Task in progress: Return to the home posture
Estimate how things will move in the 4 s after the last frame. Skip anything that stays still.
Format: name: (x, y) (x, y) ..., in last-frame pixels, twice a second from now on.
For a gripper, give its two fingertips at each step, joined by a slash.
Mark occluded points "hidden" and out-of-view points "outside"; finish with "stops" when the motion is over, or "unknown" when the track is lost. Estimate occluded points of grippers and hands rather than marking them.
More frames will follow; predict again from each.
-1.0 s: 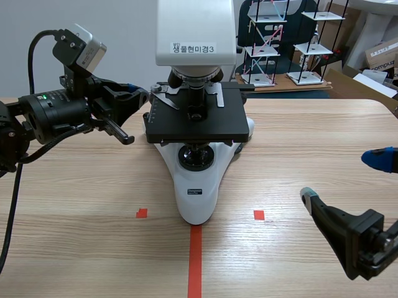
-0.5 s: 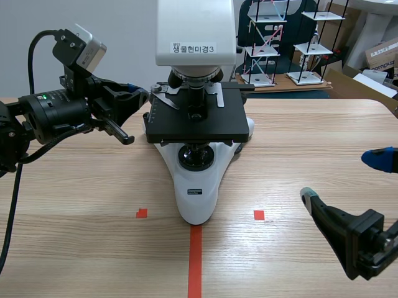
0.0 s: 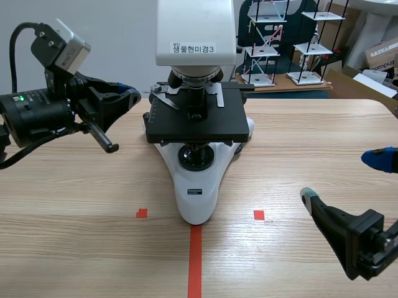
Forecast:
robot's left gripper: (139, 98)/(139, 98) (97, 134)/(100, 137) (31, 151)/(72, 203) (22, 147)/(67, 202) stops

